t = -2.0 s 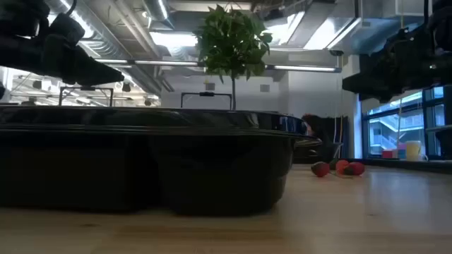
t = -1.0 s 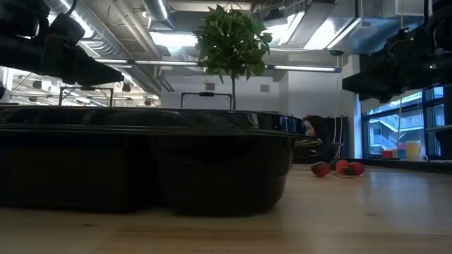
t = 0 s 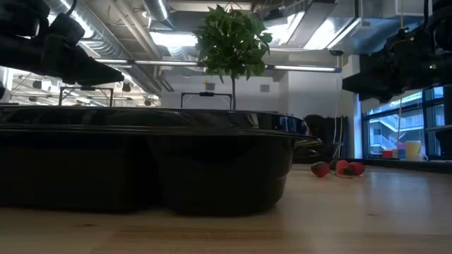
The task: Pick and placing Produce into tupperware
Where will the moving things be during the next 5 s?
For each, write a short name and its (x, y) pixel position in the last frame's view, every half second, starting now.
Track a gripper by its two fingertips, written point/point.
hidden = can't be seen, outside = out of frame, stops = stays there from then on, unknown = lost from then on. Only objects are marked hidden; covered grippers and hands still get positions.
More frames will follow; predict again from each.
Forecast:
robot's left gripper: (123, 80)/(121, 77) (123, 80)/(121, 77) (123, 80)/(121, 77) (123, 80)/(121, 77) (123, 80)/(121, 77) (124, 79)/(121, 80) (124, 79)/(121, 80) (124, 80)/(121, 79) (124, 80)/(121, 79) (123, 81)/(122, 79) (124, 88)/(124, 87)
robot's right gripper: (345, 86)/(344, 91) (345, 86)/(344, 91) (345, 86)/(344, 91) (345, 86)/(344, 91) (345, 86)/(344, 91) (345, 85)/(344, 92) (345, 85)/(344, 92) (344, 84)/(344, 93) (344, 85)/(344, 93) (352, 75)/(347, 83) (356, 46)/(349, 54)

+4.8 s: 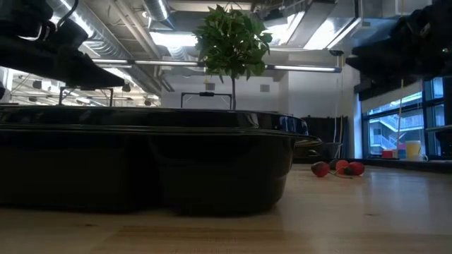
robot's right gripper: (355, 54)/(348, 63) (344, 50)/(336, 57) (316, 60)/(308, 67) (286, 72)/(279, 78) (268, 113)/(263, 117) (266, 129)/(260, 131) (258, 115)/(250, 119) (257, 112)/(248, 119) (256, 143)/(247, 145) (244, 178)/(236, 174) (248, 187)/(243, 184)

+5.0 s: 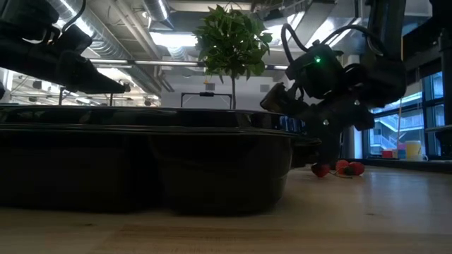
dark red fruit: hidden hidden hidden hidden hidden hidden (191, 70) (167, 66) (147, 64) hidden hidden
robot's right gripper: (248, 187)/(243, 184) (253, 194)/(248, 192) (265, 192)/(259, 190) (261, 188)/(256, 186) (253, 178)/(252, 178) (215, 113)/(214, 114) (183, 43)/(182, 47) (152, 17)/(150, 22) (146, 93)/(145, 96) (150, 135)/(148, 136) (155, 132)/(153, 133)

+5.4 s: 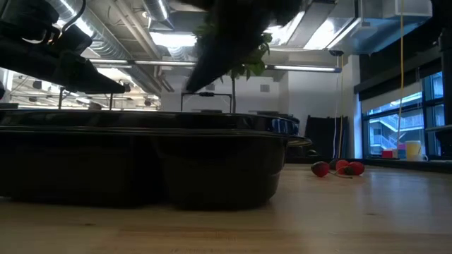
robot's left gripper: (124, 92)/(124, 91) (124, 93)/(124, 91) (124, 93)/(123, 90) (125, 92)/(123, 89) (123, 116)/(117, 114) (120, 136)/(115, 137) (123, 141)/(118, 144) (126, 147)/(120, 151) (124, 155)/(119, 160) (124, 161)/(118, 166) (125, 163)/(120, 168)
robot's right gripper: (204, 81)/(195, 91) (286, 42)/(277, 58) (317, 96)/(308, 109) (309, 85)/(299, 97) (297, 75)/(289, 85) (294, 69)/(286, 79) stops

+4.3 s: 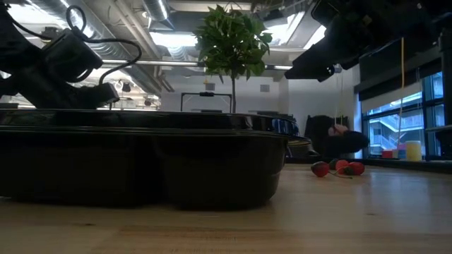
red strawberry: hidden hidden hidden hidden hidden hidden hidden hidden hidden (126, 77) (121, 114)
robot's left gripper: (124, 159)/(119, 164) (126, 161)/(120, 167) (124, 164)/(120, 168) (124, 164)/(120, 168) (125, 163)/(120, 168) (124, 164)/(120, 168) (124, 164)/(122, 167) (138, 147)/(135, 147) (153, 81)/(142, 75) (133, 81)/(117, 76) (130, 139)/(112, 137)

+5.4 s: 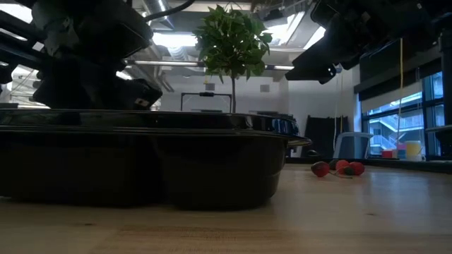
robot's left gripper: (129, 144)/(112, 142) (135, 144)/(117, 143) (148, 125)/(119, 121) (152, 87)/(139, 86) (119, 116)/(108, 115) (35, 132)/(41, 132) (2, 133)/(18, 131) outside/(2, 129) outside outside outside
robot's right gripper: (294, 69)/(287, 80) (294, 69)/(287, 80) (294, 69)/(287, 80) (294, 69)/(287, 81) (295, 70)/(287, 81) (295, 71)/(287, 81) (296, 73)/(287, 81) (298, 76)/(289, 84) (299, 78)/(289, 86) stops

